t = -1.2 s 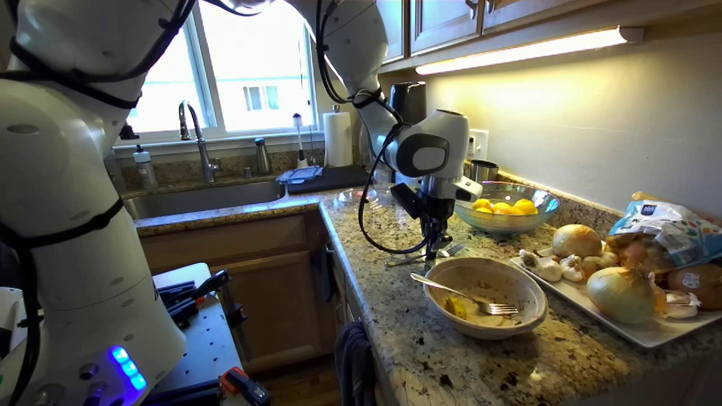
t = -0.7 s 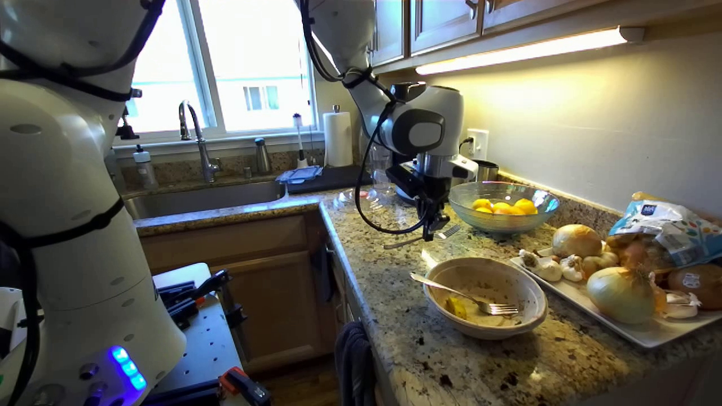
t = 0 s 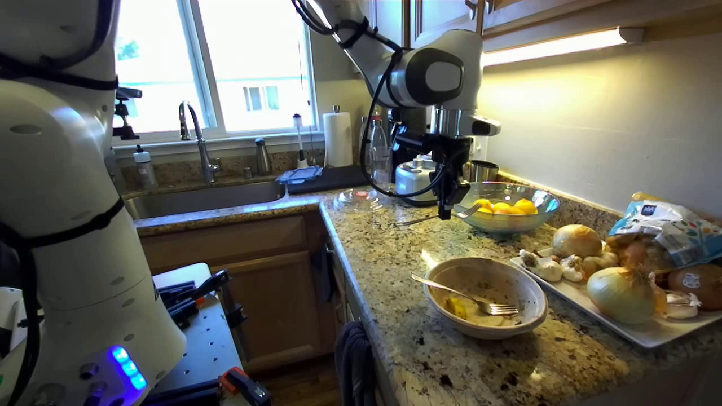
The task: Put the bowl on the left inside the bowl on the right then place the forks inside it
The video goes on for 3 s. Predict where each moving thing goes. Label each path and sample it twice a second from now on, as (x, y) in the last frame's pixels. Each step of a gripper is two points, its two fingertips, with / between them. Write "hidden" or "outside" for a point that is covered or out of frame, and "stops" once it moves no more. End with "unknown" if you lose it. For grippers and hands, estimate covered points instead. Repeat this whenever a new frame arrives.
silver fork: (439, 217) (450, 232) (453, 255) (455, 278) (459, 284) (463, 290) (466, 294)
gripper: (446, 219)/(444, 218) (459, 235)/(458, 234) (466, 258)/(465, 257) (458, 283)/(457, 282) (458, 287)/(456, 283) (465, 278)/(459, 263) (463, 237)/(448, 223)

